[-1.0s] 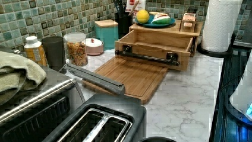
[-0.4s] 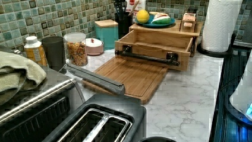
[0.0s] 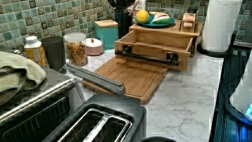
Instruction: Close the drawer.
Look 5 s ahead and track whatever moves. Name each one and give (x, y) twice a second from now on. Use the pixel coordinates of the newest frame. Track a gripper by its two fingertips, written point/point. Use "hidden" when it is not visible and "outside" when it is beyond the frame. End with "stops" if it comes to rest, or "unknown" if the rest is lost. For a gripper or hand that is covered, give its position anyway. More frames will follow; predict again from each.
wooden drawer with black handle: (155, 49) (155, 49) (155, 49) (155, 49) (155, 49) (156, 47) (158, 45) (162, 41) (164, 39) stops
black robot gripper: (121, 25)/(124, 24) (126, 43)/(129, 42) (131, 57)/(134, 57) (135, 64)/(138, 64) (133, 62)/(137, 62) (138, 61)/(141, 61) (144, 59)/(147, 58) (150, 52)/(153, 51) (154, 47)/(156, 46) stops

